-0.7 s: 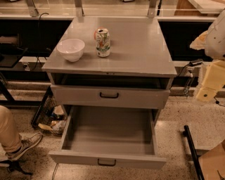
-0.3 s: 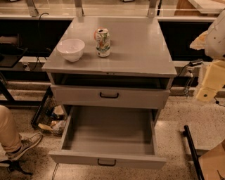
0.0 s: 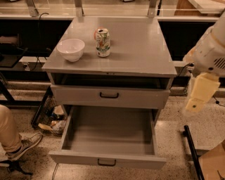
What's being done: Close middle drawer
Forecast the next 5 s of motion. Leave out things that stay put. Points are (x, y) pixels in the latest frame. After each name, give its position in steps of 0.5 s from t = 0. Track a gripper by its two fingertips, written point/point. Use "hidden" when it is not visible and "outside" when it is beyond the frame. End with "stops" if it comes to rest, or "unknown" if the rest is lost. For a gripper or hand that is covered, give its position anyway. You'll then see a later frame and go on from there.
gray drawer with black handle: (109, 137) (109, 137) (109, 137) (109, 137) (109, 137) (109, 137) (109, 137) (109, 136) (110, 133) (110, 130) (109, 126)
robot gripper: (188, 115)/(184, 109) (163, 145)/(160, 140) (154, 158)/(151, 153) (151, 163)/(148, 158) (141, 170)/(139, 166) (138, 171)/(136, 167) (136, 172)/(133, 167) (133, 171)/(131, 167) (132, 170)/(129, 165) (130, 168)/(127, 163) (127, 163)/(124, 159)

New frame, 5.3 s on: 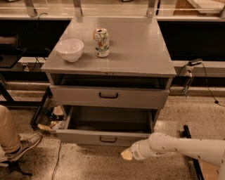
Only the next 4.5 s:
gray drawer with black handle: (109, 123) (110, 120) (110, 119) (110, 119) (110, 118) (110, 116) (110, 114) stops
robot gripper: (124, 159)/(121, 154) (124, 149)/(121, 145) (122, 146)/(120, 142) (126, 143)/(124, 139) (127, 140)/(125, 136) (128, 137)/(126, 133) (129, 133)/(127, 129) (133, 132)/(131, 128) (137, 131)/(135, 127) (141, 136)/(140, 131)

